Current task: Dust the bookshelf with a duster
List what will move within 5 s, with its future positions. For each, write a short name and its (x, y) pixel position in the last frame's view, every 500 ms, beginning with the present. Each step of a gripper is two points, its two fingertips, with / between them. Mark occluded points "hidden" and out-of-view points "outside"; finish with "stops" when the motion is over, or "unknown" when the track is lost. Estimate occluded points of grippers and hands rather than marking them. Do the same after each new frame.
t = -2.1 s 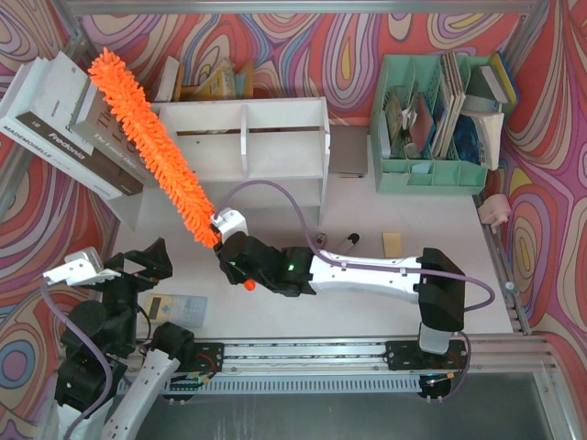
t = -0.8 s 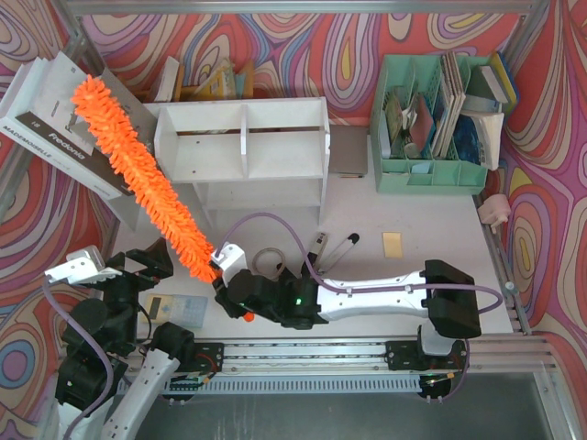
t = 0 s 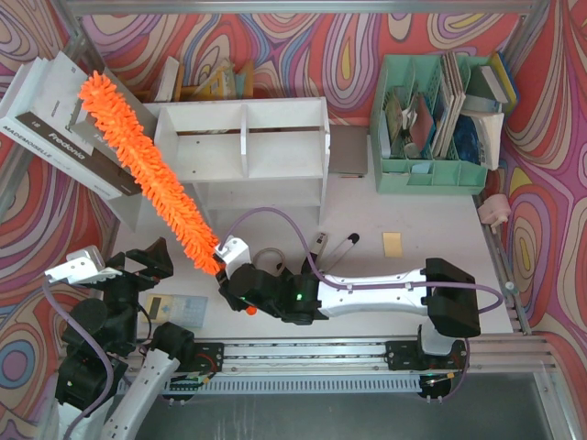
orange fluffy duster: (161, 181) (160, 181) (158, 178) (157, 179) (168, 177) (170, 177) (171, 177) (155, 179) (175, 171) (149, 190) (159, 226)
robot's right gripper: (220, 290)/(227, 284) (220, 289)/(227, 283) (217, 287)/(224, 281) (218, 282)/(226, 276) (215, 292)/(222, 285) (216, 286)/(223, 280) (222, 282)/(230, 277) (216, 288)/(223, 281) (223, 277)/(230, 271) (219, 293)/(226, 285) (258, 285)/(263, 277)

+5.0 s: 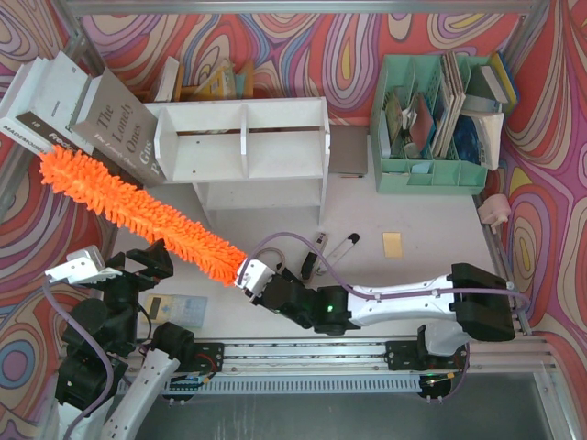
orange fluffy duster: (159, 226) (185, 213) (196, 222) (197, 222) (165, 196) (197, 223) (194, 215) (176, 134) (180, 133) (182, 156) (203, 159)
robot's right gripper: (256, 286)/(261, 278) (279, 270)/(285, 262) (288, 275)/(292, 268) (293, 279)/(298, 271) (265, 260)/(271, 252) (290, 283)/(295, 275) (289, 278)/(295, 270) (256, 243)/(264, 236) (255, 240)/(263, 234) (261, 249)/(269, 243) (268, 251)/(276, 245)

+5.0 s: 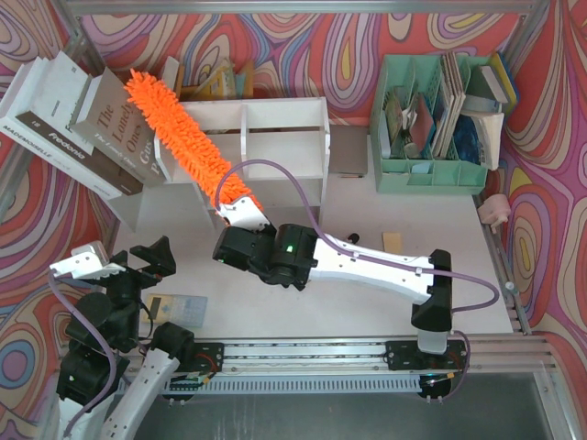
orange fluffy duster: (204, 159) (231, 148) (211, 146) (207, 154) (215, 152) (190, 160) (213, 153) (223, 126) (234, 122) (262, 128) (284, 122)
robot's right gripper: (269, 251)/(277, 245) (285, 242)/(294, 237) (266, 246)/(274, 241) (266, 253)/(274, 247) (277, 245)/(286, 240) (251, 262)/(259, 256) (268, 252)/(277, 247) (281, 235)/(290, 230) (308, 214)/(317, 208) (335, 219)/(343, 212) (352, 206)/(361, 200)

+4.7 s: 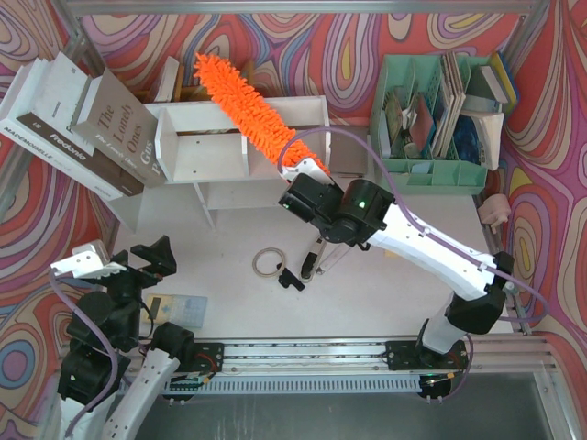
orange fluffy duster: (273, 129) (289, 118) (252, 131) (261, 123) (270, 115) (280, 107) (305, 97) (332, 87) (348, 86) (346, 100) (350, 109)
robot's right gripper: (340, 216)/(348, 209) (349, 207)/(357, 201) (329, 217)/(337, 210) (348, 207)/(356, 201) (361, 193)/(370, 187) (349, 203)/(358, 197) (341, 214)/(349, 208) (359, 200)/(368, 194) (386, 188)/(396, 184) (375, 209)/(385, 205) (385, 207)/(395, 203)

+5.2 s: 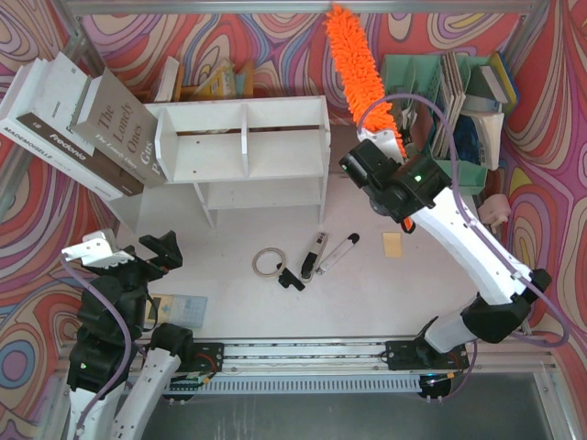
orange fluffy duster: (370, 102) (339, 98) (318, 109) (325, 107) (271, 127) (230, 187) (212, 222) (208, 228) stops
robot's left gripper: (137, 243)/(172, 231) (137, 242)/(172, 231) (137, 242)/(172, 230) (137, 242)/(172, 230) (134, 246)/(169, 231) (128, 252)/(162, 234) stops
robot's right gripper: (396, 200)/(406, 197) (375, 200)/(385, 196) (363, 209)/(372, 205) (370, 203)/(381, 200) (324, 239)/(335, 234) (283, 306)/(294, 301) (246, 334)/(255, 329) (232, 333)/(241, 329) (227, 341)/(236, 337) (234, 334)/(243, 331) (231, 340)/(239, 336)

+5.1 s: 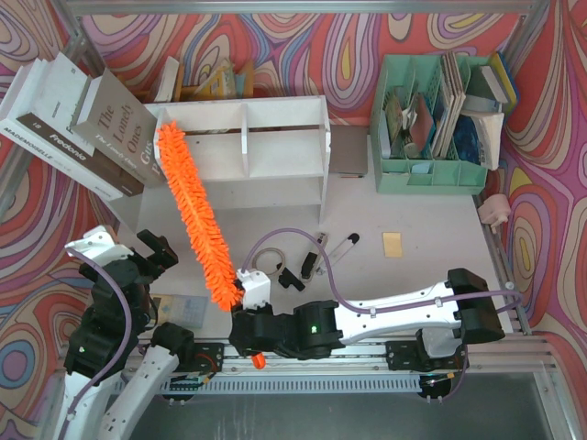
orange fluffy duster: (205, 230) (227, 224) (217, 224) (222, 227) (228, 224) (235, 221) (244, 216) (245, 217) (242, 220) (240, 221) (221, 225)
robot's right gripper: (231, 339)/(240, 335) (242, 327)/(251, 324) (239, 327)/(248, 325) (248, 327)/(257, 325) (243, 327)/(252, 324) (251, 323)/(259, 321) (248, 326)/(257, 324) (251, 323)/(260, 321) (248, 327)/(257, 325) (244, 328)/(252, 326) (233, 331)/(242, 329)

